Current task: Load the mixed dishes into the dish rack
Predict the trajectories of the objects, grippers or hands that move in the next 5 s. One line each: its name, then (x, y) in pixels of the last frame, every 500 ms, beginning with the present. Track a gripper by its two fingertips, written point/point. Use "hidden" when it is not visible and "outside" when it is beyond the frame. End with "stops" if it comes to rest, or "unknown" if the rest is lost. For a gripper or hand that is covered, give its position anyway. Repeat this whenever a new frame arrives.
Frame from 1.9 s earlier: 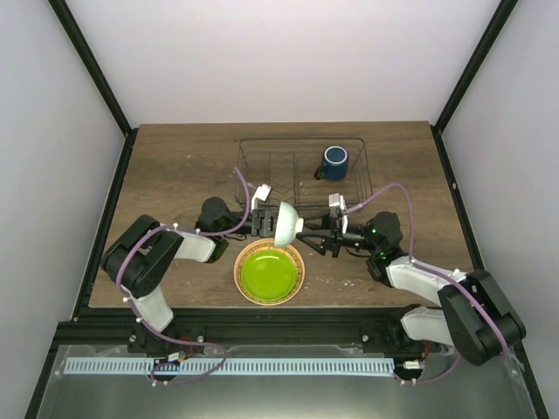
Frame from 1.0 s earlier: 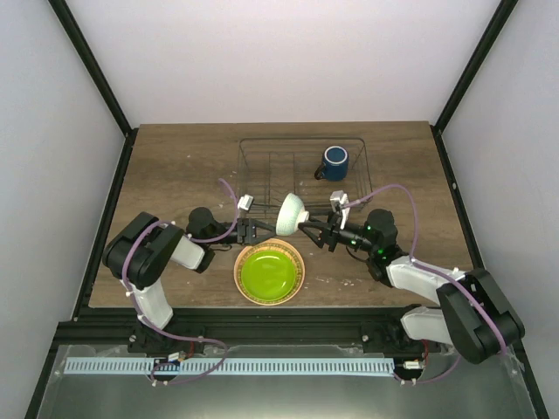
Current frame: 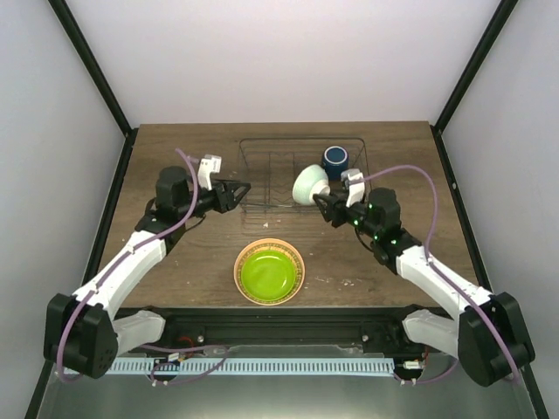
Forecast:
pale green bowl: (310, 185) (319, 175) (328, 173) (335, 181) (342, 189) stops
robot's left gripper: (240, 183)/(250, 185) (222, 196)/(234, 198) (221, 203)/(233, 205) (222, 206)/(234, 208) (224, 208)/(236, 209) (223, 208)/(236, 210) (222, 209)/(235, 210) (224, 217)/(239, 220) (236, 259)/(251, 263) (241, 272)/(254, 276) (246, 273)/(259, 276)
robot's right gripper: (315, 195)/(328, 189) (322, 158)/(339, 154) (328, 175)/(344, 171) (332, 187)/(348, 183) (339, 188)/(354, 184) (339, 188)/(354, 184) (337, 179)/(358, 173) (348, 153)/(374, 149) (343, 190)/(367, 188) stops

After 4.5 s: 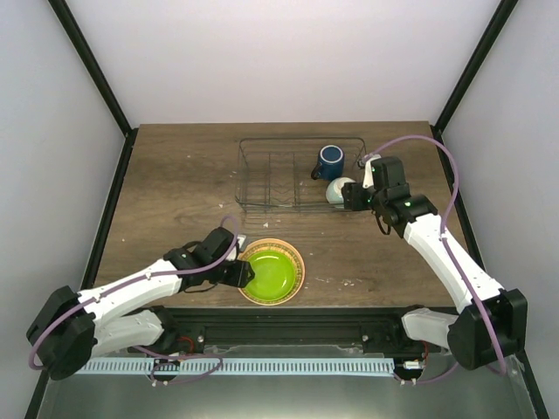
lime green plate: (269, 274) (272, 273) (278, 281) (276, 281) (270, 262) (279, 250) (283, 247) (284, 246) (290, 217) (297, 175) (286, 151)
robot's left gripper: (241, 272)/(254, 276) (246, 273)/(259, 276) (257, 275)/(257, 275) (253, 271)/(254, 271) (245, 253)/(246, 253) (254, 240)/(254, 241) (259, 236)/(259, 237) (256, 234)/(262, 237) (235, 226)/(263, 236) (228, 229)/(257, 238) (222, 230)/(251, 237)
robot's right gripper: (342, 191)/(366, 189) (343, 190)/(367, 188) (343, 190)/(367, 188) (338, 197)/(361, 195) (313, 224)/(331, 217) (297, 239)/(309, 229) (289, 243)/(293, 239) (290, 241)/(291, 240) (300, 214)/(301, 213) (306, 168)/(307, 167) (291, 142)/(292, 140)

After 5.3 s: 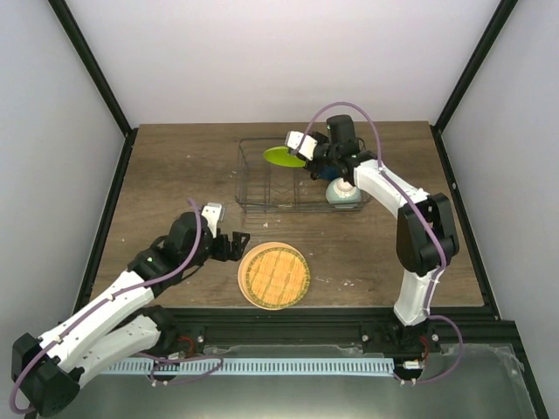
lime green plate: (287, 157) (287, 160) (283, 163) (281, 167) stops
robot's left gripper: (221, 230)/(250, 236) (221, 231)/(250, 237) (222, 231)/(251, 237) (222, 232)/(250, 238) (221, 233)/(250, 239) (225, 239)/(252, 245) (230, 263)/(256, 267) (233, 263)/(259, 271) (243, 269)/(268, 277) (247, 262)/(271, 271) (250, 266)/(273, 275)
robot's right gripper: (293, 151)/(294, 149) (292, 152)/(292, 150) (286, 156)/(287, 154) (283, 165)/(285, 155) (285, 166)/(289, 149) (286, 159)/(297, 135) (288, 205)/(308, 190) (303, 211)/(333, 198) (307, 219)/(337, 207) stops

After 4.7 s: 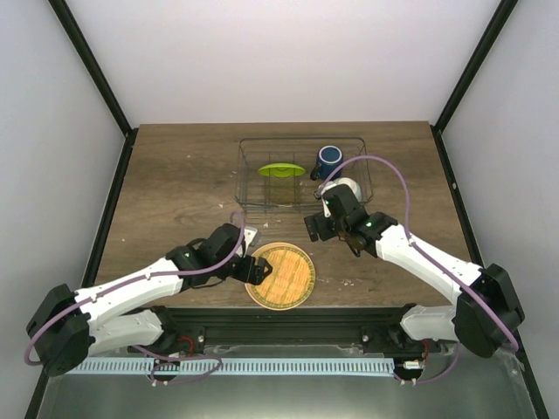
woven bamboo plate: (281, 278) (281, 278) (284, 277) (291, 280) (292, 282) (273, 252) (272, 255) (280, 264) (281, 264) (286, 242) (287, 186)
robot's left gripper: (249, 261)/(272, 270) (252, 267)/(274, 276) (256, 268)/(277, 276) (265, 273)/(271, 275) (267, 265)/(268, 266) (252, 240)/(253, 240) (250, 243)/(251, 243) (259, 249)/(259, 250) (256, 247)/(259, 250) (233, 234)/(258, 251) (184, 225)/(220, 226)
robot's right gripper: (307, 223)/(336, 211) (307, 224)/(337, 211) (308, 226)/(337, 214) (308, 227)/(337, 214) (304, 228)/(333, 215) (297, 248)/(320, 233) (294, 263)/(312, 243) (287, 271)/(293, 249) (288, 265)/(289, 262) (297, 241)/(299, 238) (301, 174)/(304, 170)

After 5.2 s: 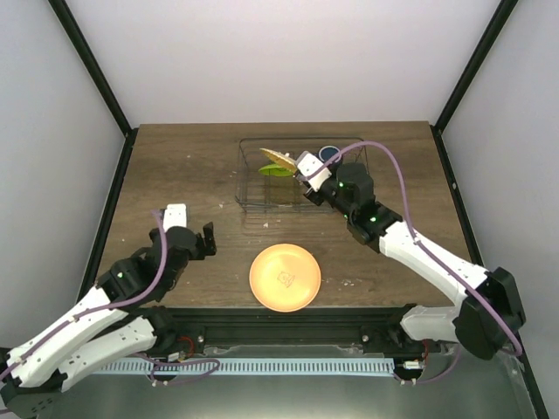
woven bamboo plate: (287, 163) (290, 173) (291, 182) (284, 183) stops
pale orange plate: (285, 278) (285, 278) (285, 278) (285, 278) (285, 278) (285, 278) (285, 278) (288, 278) (287, 266) (281, 254) (277, 245)
robot's left gripper: (175, 225)/(212, 224) (172, 227)/(208, 226) (173, 228)/(209, 226) (176, 227)/(212, 226) (181, 227)/(216, 227) (208, 250)/(239, 255) (223, 261)/(251, 267) (251, 269)/(262, 273) (263, 263)/(263, 263) (243, 239)/(244, 239) (225, 229)/(248, 236)
robot's right gripper: (300, 166)/(303, 162) (298, 172)/(299, 169) (297, 180)/(298, 176) (288, 182)/(289, 172) (287, 179)/(289, 159) (292, 163)/(309, 141) (300, 218)/(323, 205) (309, 231)/(328, 224) (307, 236)/(330, 228) (294, 234)/(309, 227) (296, 233)/(298, 232)

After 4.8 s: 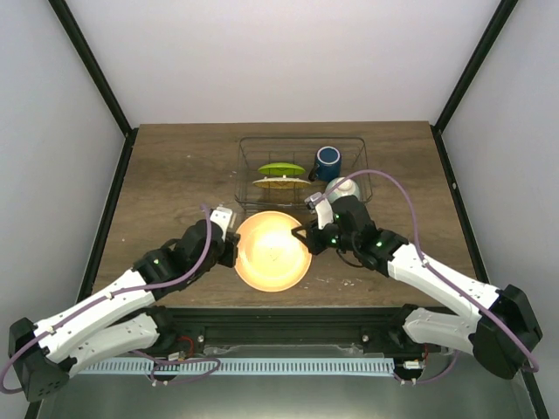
pale orange plate: (273, 251) (287, 231) (289, 205) (287, 193) (289, 189) (290, 194) (285, 198) stops
robot's left gripper: (236, 235)/(239, 236) (215, 230)/(248, 236) (211, 233)/(243, 238) (215, 233)/(246, 238) (215, 234)/(247, 239) (215, 234)/(247, 239) (214, 235)/(246, 240) (213, 235)/(245, 240) (213, 235)/(244, 240) (210, 217)/(244, 221) (166, 155)/(200, 151)
robot's right gripper: (293, 232)/(294, 231) (308, 213)/(310, 212) (312, 193)/(314, 191) (305, 184)/(307, 183) (296, 185)/(297, 184) (292, 191)/(292, 190) (286, 195)/(287, 193) (278, 203)/(280, 193) (279, 201)/(285, 184) (287, 176)/(318, 151) (370, 134)/(401, 132)

